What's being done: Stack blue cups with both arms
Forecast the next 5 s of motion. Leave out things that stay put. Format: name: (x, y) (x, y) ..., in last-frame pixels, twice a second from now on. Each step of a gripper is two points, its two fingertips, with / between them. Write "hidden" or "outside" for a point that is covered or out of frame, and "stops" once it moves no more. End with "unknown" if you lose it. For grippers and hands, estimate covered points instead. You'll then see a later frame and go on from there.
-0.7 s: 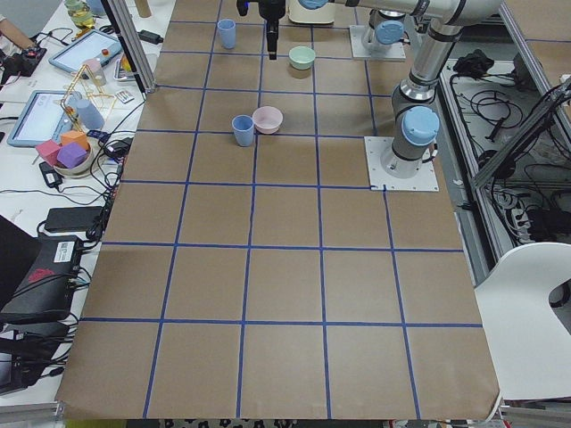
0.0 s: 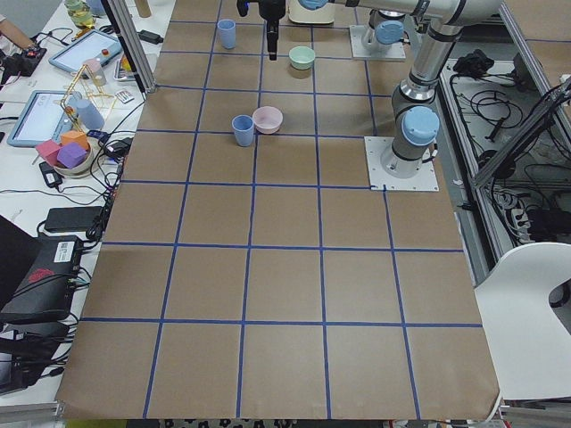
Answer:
blue cup: (243, 130) (243, 130) (243, 130) (243, 130) (243, 130) (241, 130) (240, 125) (239, 105) (239, 86) (238, 75) (239, 76)
right gripper: (272, 60)/(272, 56) (265, 73)/(265, 69) (257, 86)/(257, 82) (250, 100)/(250, 96) (245, 121)/(245, 117) (242, 127)/(242, 123) (240, 120)/(240, 116) (239, 100)/(239, 96) (239, 80)/(239, 77) (242, 67)/(242, 64) (252, 64)/(252, 61)

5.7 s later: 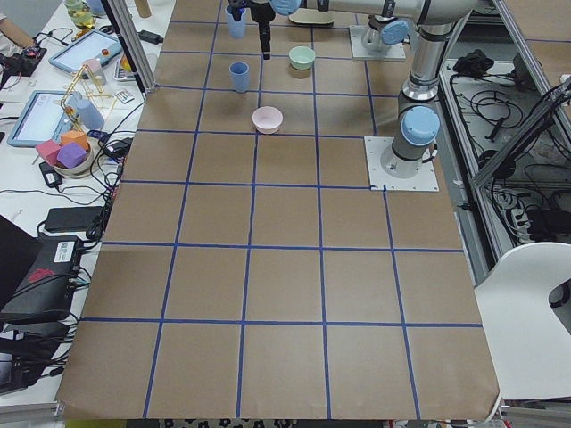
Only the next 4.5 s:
blue cup: (236, 23) (236, 36) (236, 50) (236, 54) (237, 56) (238, 59) (238, 65) stops
left gripper: (236, 17)/(236, 13) (236, 29)/(235, 26) (236, 42)/(235, 38) (236, 46)/(235, 43) (236, 47)/(235, 44) (236, 47)/(235, 44) (234, 46)/(233, 42) outside outside outside

